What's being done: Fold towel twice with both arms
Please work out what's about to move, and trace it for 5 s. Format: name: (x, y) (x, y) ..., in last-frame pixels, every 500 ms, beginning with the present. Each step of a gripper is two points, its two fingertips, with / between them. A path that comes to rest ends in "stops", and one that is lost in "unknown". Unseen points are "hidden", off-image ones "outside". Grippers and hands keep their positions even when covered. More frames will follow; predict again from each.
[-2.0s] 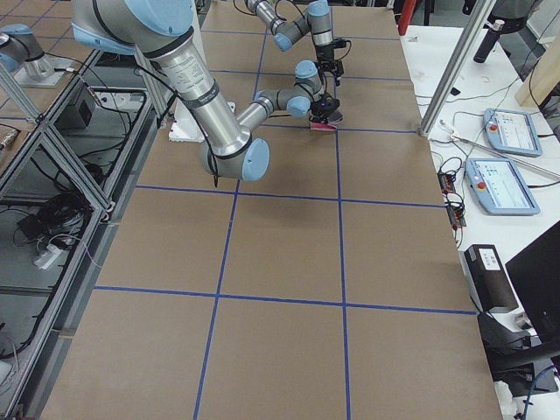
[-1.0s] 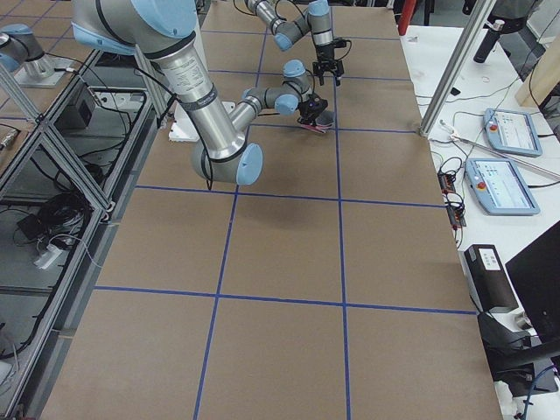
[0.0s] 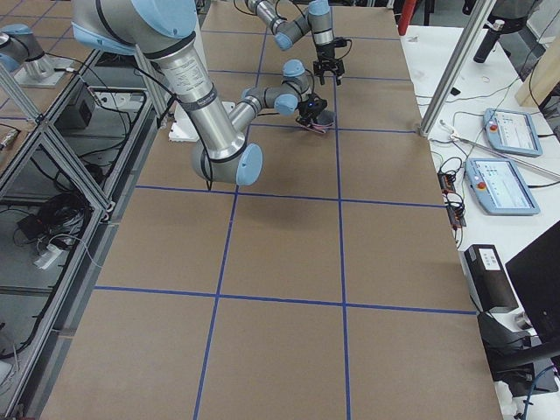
robot's right gripper: (316, 123)/(311, 127) (313, 126)/(313, 126) (309, 120)/(309, 120) (300, 122)/(300, 122) (303, 121)/(303, 121) (307, 121)/(307, 121) (314, 117)/(304, 126) (325, 118)/(313, 132) (326, 119)/(317, 133) (323, 122)/(316, 133) (320, 128)/(319, 130)

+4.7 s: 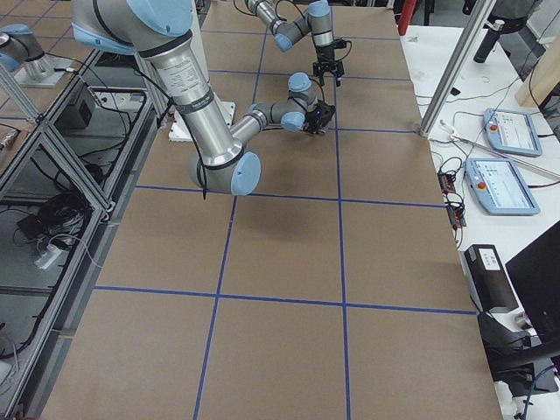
robot's left gripper: (322, 87)/(337, 88) (323, 87)/(337, 87) (322, 87)/(337, 88) (323, 88)/(337, 88) (323, 88)/(337, 88) (323, 89)/(338, 89) (329, 104)/(345, 107) (324, 119)/(340, 122) (327, 127)/(342, 131) (330, 130)/(345, 133) (334, 119)/(349, 121)
robot's right gripper: (323, 124)/(317, 133) (320, 129)/(319, 129) (322, 126)/(322, 127) (329, 126)/(329, 127) (334, 122)/(329, 130) (339, 113)/(327, 128) (341, 122)/(329, 137) (346, 131)/(334, 148) (345, 141)/(333, 158) stops

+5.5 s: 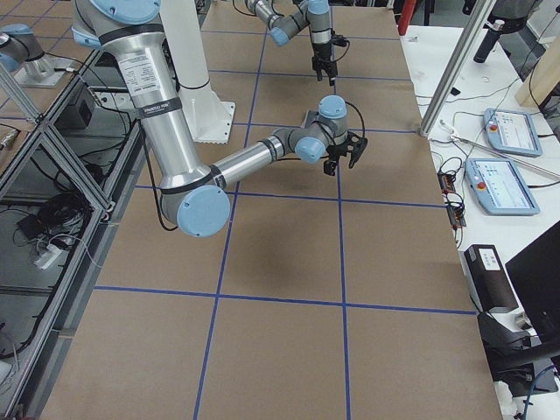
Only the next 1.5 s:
robot's left gripper: (320, 82)/(331, 86) (308, 48)/(310, 56) (306, 28)/(302, 37) (307, 6)/(302, 12)
robot's right gripper: (343, 156)/(332, 174) (338, 171)/(329, 191) (331, 187)/(326, 209) (327, 209)/(326, 234)

